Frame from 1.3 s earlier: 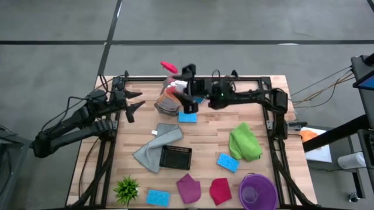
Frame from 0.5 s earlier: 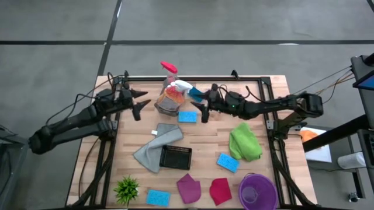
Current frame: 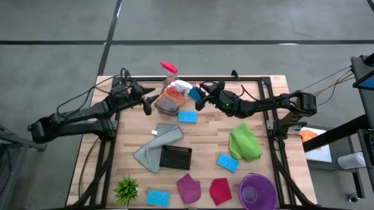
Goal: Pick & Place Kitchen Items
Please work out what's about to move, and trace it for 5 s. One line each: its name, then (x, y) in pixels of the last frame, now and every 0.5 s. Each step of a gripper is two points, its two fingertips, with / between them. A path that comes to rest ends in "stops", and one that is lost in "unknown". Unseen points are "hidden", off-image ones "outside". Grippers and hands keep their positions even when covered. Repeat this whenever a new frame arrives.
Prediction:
robot's left gripper: (156, 89)/(159, 95) (154, 91)/(158, 97) (153, 92)/(157, 97) (154, 94)/(159, 99) (155, 92)/(160, 97) (154, 91)/(159, 97) (154, 100)/(156, 108) stops
robot's right gripper: (196, 87)/(199, 85) (194, 85)/(196, 84) (195, 85)/(196, 84) (195, 85)/(196, 84) (196, 83)/(197, 82) (194, 85)/(194, 84) (186, 108)/(186, 107) (194, 125)/(192, 115) (220, 149)/(219, 138) (240, 152)/(241, 142) (245, 151)/(246, 140)

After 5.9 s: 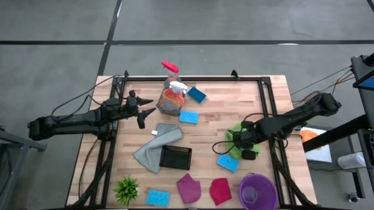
green cloth: (241, 142) (223, 136) (248, 156) (263, 174) (263, 185) (257, 193) (256, 192) (255, 191) stops
robot's left gripper: (154, 101)/(156, 109) (153, 100)/(156, 107) (153, 100)/(156, 107) (153, 100)/(156, 107) (152, 102)/(156, 108) (152, 99)/(155, 106) (152, 98)/(155, 105) (152, 98)/(155, 105) (152, 98)/(155, 105) (154, 103)/(156, 110) (155, 116)/(157, 122)
robot's right gripper: (241, 144)/(241, 144) (233, 132)/(233, 132) (256, 149)/(256, 149) (266, 161)/(266, 161) (266, 177)/(266, 177) (254, 187)/(254, 187) (252, 184)/(252, 184) (252, 185)/(252, 183) (253, 193)/(247, 177) (238, 182)/(232, 165) (238, 173)/(233, 157)

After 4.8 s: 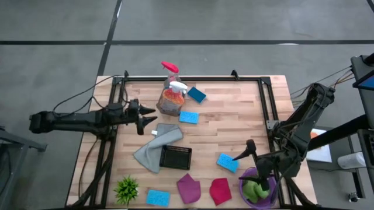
grey cloth: (157, 145) (157, 145) (157, 145) (157, 145) (159, 145) (168, 138) (178, 131) (189, 124) (209, 128) (213, 130) (216, 136)
robot's left gripper: (156, 111)/(157, 118) (153, 125)/(157, 132) (151, 137)/(155, 144) (148, 139)/(152, 146) (150, 142)/(150, 142) (152, 126)/(152, 126) (168, 115)/(168, 115) (189, 111)/(189, 111) (214, 119)/(214, 119) (216, 121)/(216, 121) (205, 120)/(205, 123)
robot's right gripper: (238, 177)/(233, 161) (239, 168)/(235, 152) (239, 168)/(235, 152) (239, 168)/(235, 152) (239, 168)/(235, 152) (236, 168)/(234, 151) (228, 156)/(227, 139) (218, 145)/(217, 129) (211, 132)/(212, 116) (210, 126)/(211, 118) (212, 130)/(212, 130)

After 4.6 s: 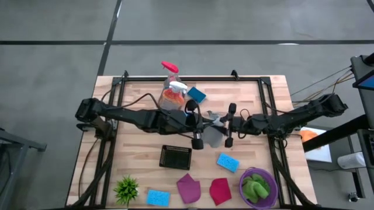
grey cloth: (213, 130) (217, 137) (229, 150) (248, 172) (257, 183) (258, 182) (258, 181) (259, 180) (260, 179) stops
robot's left gripper: (215, 121)/(215, 121) (201, 120)/(201, 125) (176, 121)/(177, 127) (172, 121)/(173, 127) stops
robot's right gripper: (210, 125)/(210, 121) (215, 132)/(215, 132) (236, 147)/(236, 147) (258, 176)/(258, 176) (257, 185)/(257, 185) (263, 188)/(263, 188) (261, 183)/(261, 182) (263, 192)/(259, 178) (252, 197)/(246, 181) (237, 208)/(229, 193) (225, 208)/(217, 195)

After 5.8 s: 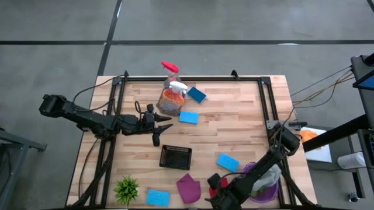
red cloth: (220, 191) (220, 191) (212, 201) (227, 192) (242, 184) (252, 179) stops
robot's left gripper: (172, 119)/(173, 125) (172, 119)/(173, 125) (172, 119)/(173, 125) (172, 119)/(173, 125) (172, 119)/(173, 125) (172, 119)/(173, 125) (172, 119)/(173, 125) (172, 119)/(173, 125) (174, 140)/(174, 147) (184, 168)/(183, 175) (186, 180)/(184, 186)
robot's right gripper: (221, 201)/(213, 190) (217, 193)/(217, 193) (215, 209)/(215, 209) (241, 191)/(241, 191) (249, 182)/(249, 182) (256, 182)/(256, 182) (256, 183)/(254, 177) (257, 183)/(253, 169) (248, 185)/(244, 170) stops

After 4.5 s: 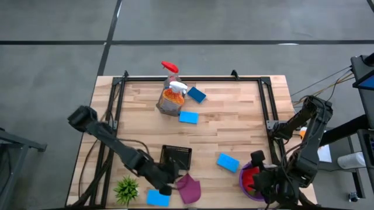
purple cloth: (189, 189) (189, 189) (189, 189) (189, 189) (189, 189) (190, 189) (192, 188) (198, 186) (209, 178) (217, 170) (219, 169)
robot's left gripper: (184, 168)/(183, 175) (186, 180)/(184, 186) (183, 186)/(181, 192) (181, 179)/(179, 191) (182, 177)/(179, 191) (182, 178)/(179, 191) (181, 183)/(181, 184) (188, 186)/(188, 186) (201, 173)/(201, 173) (208, 167)/(208, 167) (212, 168)/(212, 168)
robot's right gripper: (247, 185)/(243, 170) (248, 185)/(243, 170) (247, 185)/(243, 170) (247, 186)/(243, 171) (247, 186)/(243, 171) (247, 186)/(243, 171) (247, 186)/(243, 171) (245, 186)/(241, 171) (234, 185)/(231, 170) (225, 175)/(223, 161) (221, 173)/(220, 166)

